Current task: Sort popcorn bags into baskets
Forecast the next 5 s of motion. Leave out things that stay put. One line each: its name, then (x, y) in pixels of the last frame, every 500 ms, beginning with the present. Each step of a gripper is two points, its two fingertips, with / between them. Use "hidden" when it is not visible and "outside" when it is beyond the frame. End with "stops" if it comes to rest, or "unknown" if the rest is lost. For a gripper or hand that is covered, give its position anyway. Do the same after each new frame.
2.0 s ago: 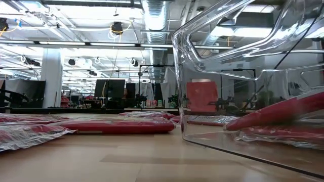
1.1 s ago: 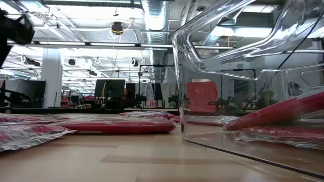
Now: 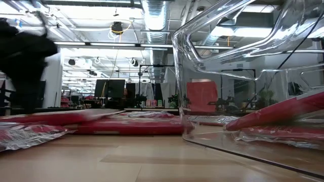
red wrapped popcorn bag: (60, 117) (78, 116) (103, 98) (109, 102) (104, 115) (104, 115) (104, 115) (104, 115) (108, 115) (111, 114) (128, 86)
red wrapped popcorn bag: (130, 126) (137, 126) (141, 126) stops
robot's left gripper: outside/(25, 123) (42, 134)/(44, 133) (77, 74)/(77, 74) (114, 6)/(114, 6) (78, 6)/(81, 2) (39, 61)/(57, 45) (44, 115)/(66, 95) (59, 129)/(81, 107) (67, 130)/(87, 107) (81, 121)/(84, 117) (109, 65)/(109, 65)
robot's right gripper: outside outside outside outside outside (174, 75)/(174, 76) (170, 95)/(170, 96) (160, 92)/(160, 93) (152, 90)/(153, 91) (159, 64)/(159, 65) outside

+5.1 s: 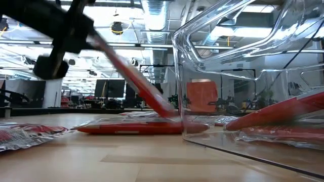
red wrapped popcorn bag: (134, 77) (147, 5) hidden hidden hidden (297, 67) (299, 88) (299, 94) (299, 94) (296, 91) (285, 86)
red wrapped popcorn bag: (283, 111) (283, 111) (283, 111) (283, 114) (282, 116) (281, 119) stops
robot's left gripper: (115, 48)/(115, 48) outside outside outside outside outside outside outside outside outside outside

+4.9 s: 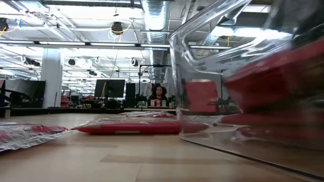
red wrapped popcorn bag: (286, 81) (281, 106) (281, 107) (281, 107) (281, 107) (281, 107) (283, 108) stops
red wrapped popcorn bag: (14, 135) (14, 135) (14, 135) (15, 136) (36, 144) (70, 148) (77, 88) (133, 17) (197, 3) (262, 15) (289, 41)
robot's left gripper: outside outside outside outside outside outside (30, 16)/(30, 16) outside outside outside outside

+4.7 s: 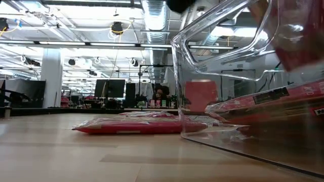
red wrapped popcorn bag: (283, 109) (282, 111) (280, 114) (276, 115) (262, 114) (244, 114) (252, 111) (265, 108) (270, 112) (271, 114) (271, 117)
red wrapped popcorn bag: (289, 23) (289, 53) (289, 83) (282, 94) (264, 81) (251, 85) (257, 83) (267, 83) (270, 89) (271, 92) (273, 98)
red wrapped popcorn bag: (279, 120) (279, 121) (279, 122) (277, 123) (269, 125) (256, 127) (262, 126) (272, 124) (275, 124) stops
red wrapped popcorn bag: (287, 135) (287, 135) (287, 135) (285, 136) (277, 140) (261, 144) (267, 142) (277, 138) (279, 136) stops
clear plastic basket: (261, 84) (261, 84) (261, 84) (260, 84) (254, 85) (243, 86) (247, 85) (256, 84) (262, 87) stops
robot's left gripper: outside outside outside outside (188, 47)/(217, 15) (130, 15)/outside (109, 5)/outside (91, 7)/outside (98, 10)/outside (88, 22)/(99, 4) (76, 62)/(92, 44)
robot's right gripper: outside outside outside outside outside outside outside (318, 73)/(308, 72) (218, 46)/(216, 47) (284, 69)/(276, 71) (217, 76)/(215, 75)

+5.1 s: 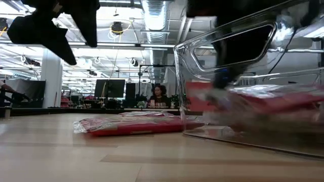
red wrapped popcorn bag: (271, 117) (276, 116) (276, 116) (281, 116) (287, 116) (292, 115) stops
red wrapped popcorn bag: (139, 125) (139, 125) (140, 125) (141, 117) (142, 106) (143, 95) (196, 31) (258, 24) (282, 69) (283, 88) (283, 88)
red wrapped popcorn bag: (273, 99) (281, 100) (281, 100) (284, 99) (289, 98) (293, 96) (294, 96) (294, 96) (294, 100) stops
red wrapped popcorn bag: (276, 126) (278, 126) (278, 126) (282, 126) (286, 126) (290, 125) stops
red wrapped popcorn bag: (279, 135) (281, 136) (281, 136) (284, 136) (288, 136) (292, 136) stops
clear plastic basket: (263, 87) (266, 86) (266, 86) (269, 86) (273, 85) (277, 84) stops
robot's left gripper: (76, 62)/(93, 44) (83, 81)/(105, 65) (93, 125)/(118, 112) (102, 141)/(126, 117) (121, 146)/(133, 133) (130, 102)/(130, 102) outside outside (250, 44)/(261, 28) (191, 19)/outside (120, 82)/(135, 71)
robot's right gripper: (222, 90)/(219, 89) (249, 42)/(245, 44) (263, 23)/(258, 26) (273, 17)/(268, 21) (271, 18)/(265, 22) outside outside outside outside outside outside

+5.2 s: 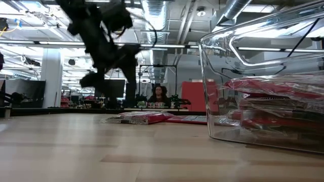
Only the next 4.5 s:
red wrapped popcorn bag: (139, 118) (152, 118) (158, 90) (165, 62) (175, 30) (200, 10) (263, 38) (276, 83) stops
robot's left gripper: (118, 101)/(136, 89) (132, 127)/(149, 112) (149, 128)/(152, 125) (163, 90)/(163, 90) (168, 28)/(168, 28) (177, 6)/(177, 6) (235, 23)/(235, 23) (243, 54)/(256, 33) (179, 61)/(192, 45) (165, 102)/(177, 91)

